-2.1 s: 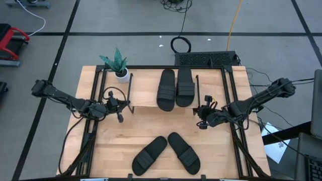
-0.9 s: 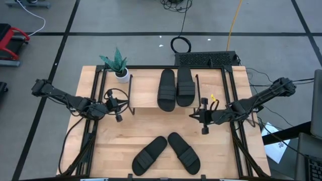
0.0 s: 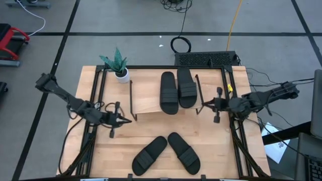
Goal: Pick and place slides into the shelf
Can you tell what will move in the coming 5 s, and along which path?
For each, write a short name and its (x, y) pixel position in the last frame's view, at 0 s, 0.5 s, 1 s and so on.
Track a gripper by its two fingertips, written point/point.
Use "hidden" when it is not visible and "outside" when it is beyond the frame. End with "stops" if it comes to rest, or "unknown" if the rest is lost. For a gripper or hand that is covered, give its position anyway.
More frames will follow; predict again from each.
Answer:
robot's left gripper: (131, 122)/(131, 122) (137, 119)/(137, 119) (135, 115)/(135, 115) (135, 111)/(135, 111) (136, 114)/(136, 114) (135, 124)/(135, 124) (127, 111)/(127, 111) (121, 110)/(121, 110) (121, 114)/(121, 114) (120, 111)/(120, 111) (120, 111)/(120, 111)
robot's right gripper: (202, 104)/(202, 104) (204, 100)/(204, 100) (202, 104)/(202, 104) (201, 106)/(201, 106) (202, 106)/(202, 106) (205, 108)/(205, 108) (208, 107)/(208, 107) (213, 111)/(213, 111) (215, 117)/(215, 117) (209, 131)/(209, 131) (201, 153)/(200, 152)

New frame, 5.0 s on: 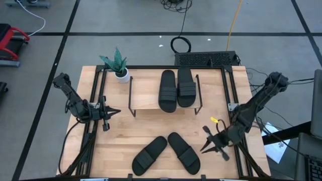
black slide sandal: (184, 153) (184, 153) (184, 153) (184, 153) (184, 153) (183, 153) (181, 150) (181, 149) (183, 144) (182, 134) (182, 127)
robot's right gripper: (201, 153)/(200, 152) (200, 162)/(199, 160) (194, 163)/(194, 162) (195, 171)/(195, 170) (195, 167)/(194, 161) (189, 161)/(187, 155) (185, 154)/(185, 151) (184, 151)/(184, 151) (189, 143)/(189, 143) (185, 134)/(185, 134) (186, 128)/(186, 128)

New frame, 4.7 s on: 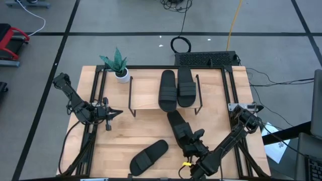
black slide sandal: (180, 130) (183, 125) (184, 121) (185, 117) (185, 113) (186, 109) stops
robot's left gripper: (122, 111)/(123, 112) (122, 115)/(122, 115) (122, 115)/(122, 116) (122, 115)/(122, 116) (122, 115)/(122, 116) (122, 115)/(122, 116) (122, 115)/(122, 116) (122, 117)/(122, 117) (122, 117)/(122, 117) (122, 117)/(122, 117) (122, 120)/(121, 120)
robot's right gripper: (184, 131)/(184, 131) (187, 126)/(187, 126) (187, 122)/(187, 122) (187, 116)/(187, 116) (184, 112)/(184, 112) (186, 109)/(186, 109) (186, 113)/(186, 112) (185, 117)/(186, 113) (189, 132)/(189, 129) (192, 166)/(192, 166) (204, 136)/(204, 136)

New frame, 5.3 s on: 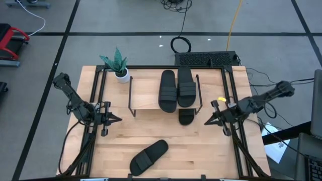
robot's left gripper: (121, 120)/(121, 120) (121, 120)/(121, 120) (121, 121)/(121, 121) (121, 134)/(121, 134) (130, 146)/(130, 146) (140, 173)/(140, 173) (143, 177)/(143, 178) (142, 166)/(140, 172) (145, 156)/(142, 162) (145, 153)/(143, 158) (142, 160)/(142, 160)

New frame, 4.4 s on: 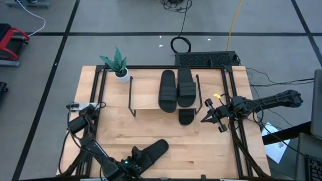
black slide sandal: (149, 157) (145, 161) (140, 165) (137, 168) hidden hidden (151, 150) (139, 136) (142, 132) (151, 139) (155, 129)
robot's left gripper: (145, 152)/(142, 158) (142, 161)/(142, 161) (139, 163)/(139, 163) (132, 170)/(132, 170) outside outside (141, 147)/(141, 147) (133, 132)/(133, 132) (134, 133)/(134, 133) (147, 139)/(147, 139) (152, 129)/(152, 129)

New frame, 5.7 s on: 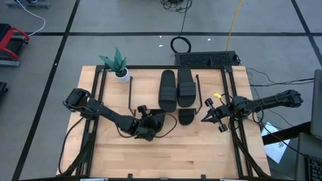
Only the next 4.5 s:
black slide sandal: (158, 114) (160, 112) (162, 111) (163, 117) (163, 118) (163, 117) (163, 116) (165, 109) stops
robot's left gripper: (155, 115)/(155, 115) (156, 109)/(156, 109) (159, 111)/(159, 112) (158, 112)/(160, 119) (160, 119)/(160, 127) (159, 138)/(158, 140) (159, 135)/(159, 135) (164, 128)/(164, 128) (155, 133)/(155, 133) (143, 129)/(143, 129)

